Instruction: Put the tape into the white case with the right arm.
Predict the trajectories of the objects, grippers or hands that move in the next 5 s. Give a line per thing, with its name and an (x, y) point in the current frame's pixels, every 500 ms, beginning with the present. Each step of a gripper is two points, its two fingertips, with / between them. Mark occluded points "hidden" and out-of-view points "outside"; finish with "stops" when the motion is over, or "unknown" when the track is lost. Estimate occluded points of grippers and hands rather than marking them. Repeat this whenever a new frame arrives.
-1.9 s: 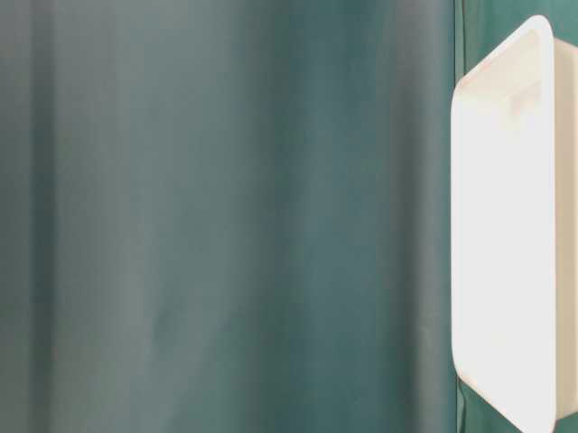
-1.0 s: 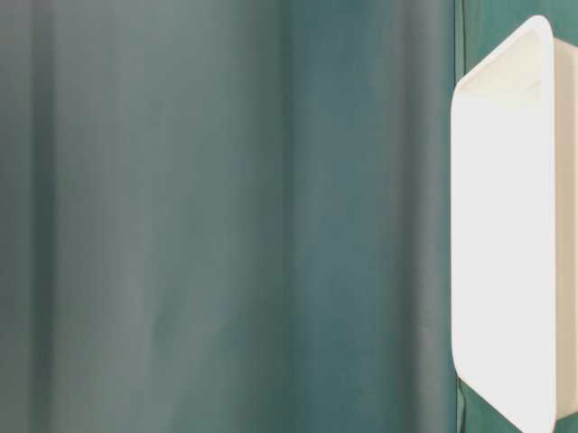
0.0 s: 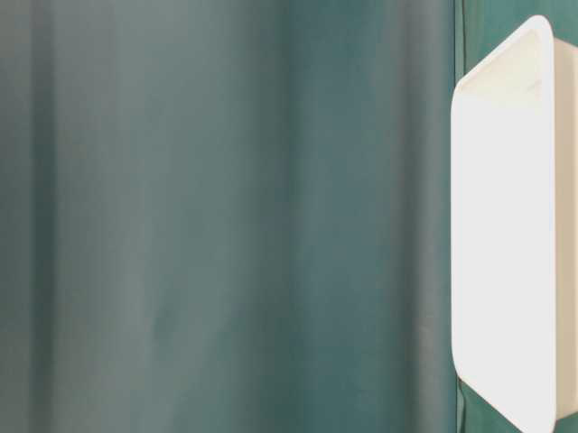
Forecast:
robot's right gripper: outside outside outside outside/(469, 19) outside/(538, 314) outside outside outside outside outside outside

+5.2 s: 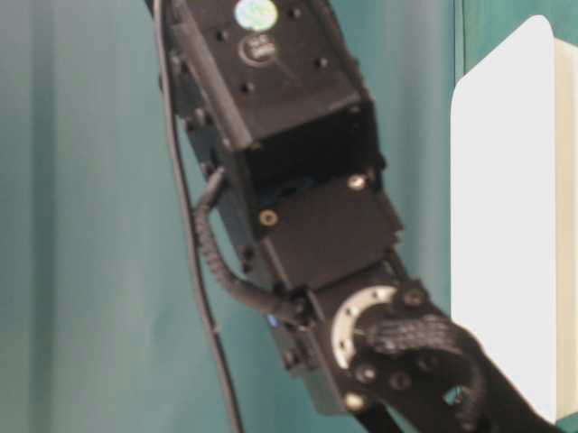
yellow tape roll: hidden hidden hidden hidden (461, 431) (468, 346) (475, 260) (482, 175) (494, 129) (528, 116) (537, 122)
robot's right gripper: outside outside outside outside outside (436, 385)/(433, 379) (436, 281)/(433, 276) (457, 179)/(454, 176) (470, 133)/(466, 131) (494, 128)/(469, 116) (456, 93)/(432, 83)

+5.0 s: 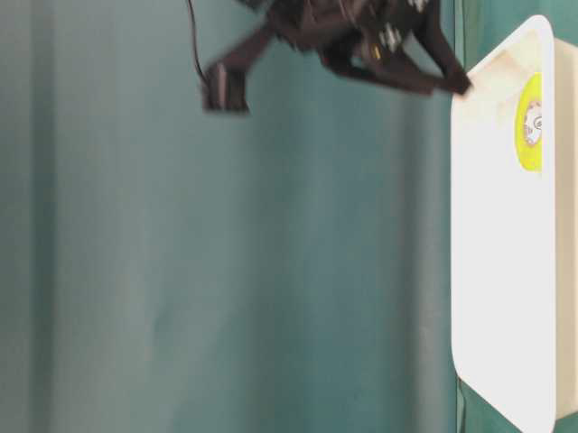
robot's right gripper: (458, 98)/(434, 88) outside outside outside outside outside outside outside outside outside outside

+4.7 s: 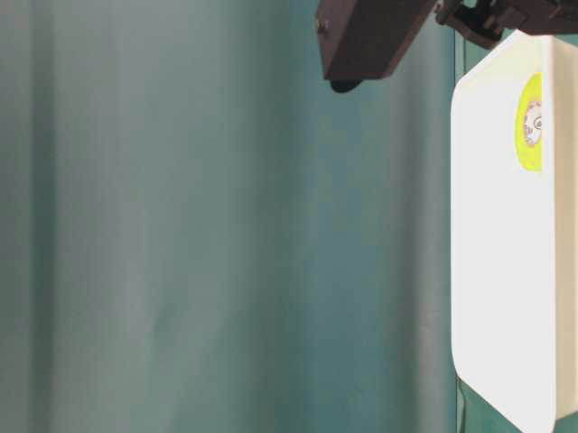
white tape roll: hidden (576, 83) (576, 138) hidden (535, 327) (475, 313) (486, 318) (532, 316) (540, 316) stops
robot's right gripper: outside outside outside outside outside (487, 320)/(480, 315) (496, 328)/(489, 324) (512, 341)/(477, 316) (477, 227)/(448, 215) (472, 83)/(445, 89) outside

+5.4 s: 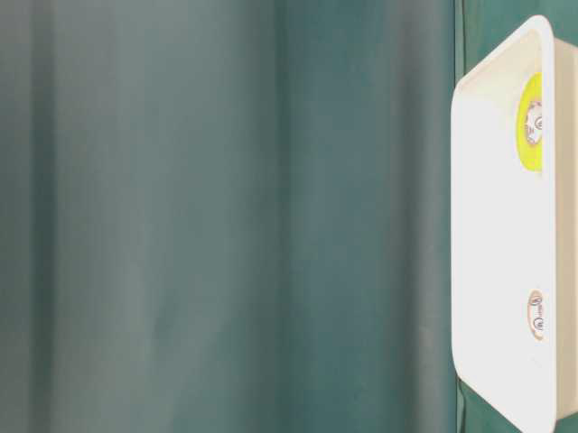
robot's right gripper: outside outside outside outside outside/(549, 200) outside outside outside outside outside outside

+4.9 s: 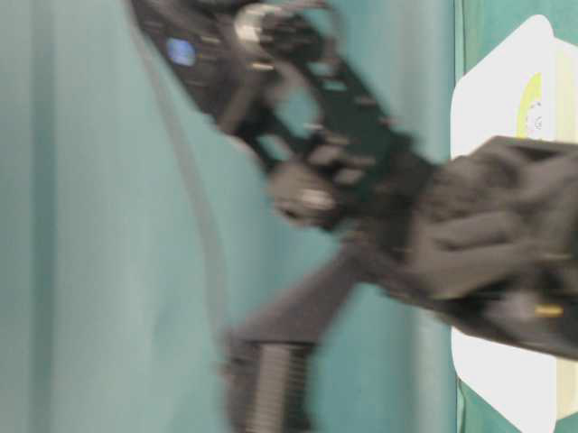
green tape roll: hidden (556, 350) (523, 340) (482, 327) (443, 315) (490, 317) (500, 316) stops
robot's right gripper: outside (550, 353)/(541, 349) (445, 322)/(442, 317) (419, 303)/(416, 298) (423, 307)/(420, 302) (440, 322)/(416, 285) (435, 259)/(411, 228) (451, 116)/(423, 101) outside outside outside

